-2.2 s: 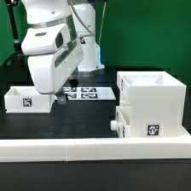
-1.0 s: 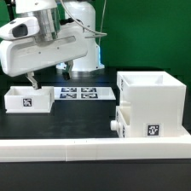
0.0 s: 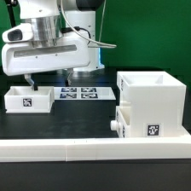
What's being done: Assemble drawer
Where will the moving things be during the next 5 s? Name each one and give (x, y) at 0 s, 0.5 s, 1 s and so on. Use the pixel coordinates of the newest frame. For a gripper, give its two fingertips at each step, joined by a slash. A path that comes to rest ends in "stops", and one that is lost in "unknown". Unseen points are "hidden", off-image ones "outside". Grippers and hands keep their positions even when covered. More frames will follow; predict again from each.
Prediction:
small white drawer with knob: (30, 99) (30, 99) (30, 99) (30, 99) (31, 100) (36, 93) (40, 91) (44, 94) (52, 96) (60, 97) (65, 100)
gripper: (37, 90)/(64, 86) (38, 96)/(64, 93) (37, 103)/(63, 100) (46, 102)/(57, 102) (50, 102)/(52, 102) (56, 94)/(57, 94) (58, 90)/(59, 90) (57, 93)/(58, 92) (56, 93)/(57, 93) (59, 93)/(59, 93) (64, 95)/(64, 95)

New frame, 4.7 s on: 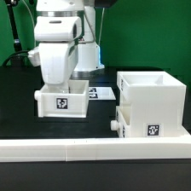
small white drawer with knob: (63, 98) (66, 101) (81, 106) (91, 106) (102, 106) (104, 107) (105, 107) (105, 107) (106, 107) (108, 107) (109, 108)
gripper: (65, 95)/(65, 94) (66, 97)/(66, 96) (74, 101)/(74, 101) (84, 101)/(84, 101) (97, 102)/(97, 101) (99, 102)/(98, 102) (97, 102)/(97, 102) (97, 102)/(97, 102) (97, 103)/(97, 102) (98, 103)/(98, 103) (102, 103)/(102, 102)

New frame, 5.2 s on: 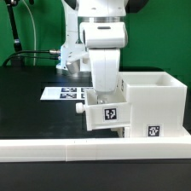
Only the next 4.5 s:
small white drawer with knob: (108, 108) (108, 108) (108, 108) (110, 108) (112, 107) (114, 107) (124, 107) (138, 106) (143, 106) (145, 106)
gripper: (102, 103)/(101, 102) (95, 89)/(94, 80) (63, 85)/(63, 75) (60, 93)/(60, 82) (54, 104)/(56, 91) (73, 108)/(75, 94) (86, 107)/(88, 92) (101, 108)/(104, 92) (106, 106)/(109, 91) (92, 94)/(97, 81)

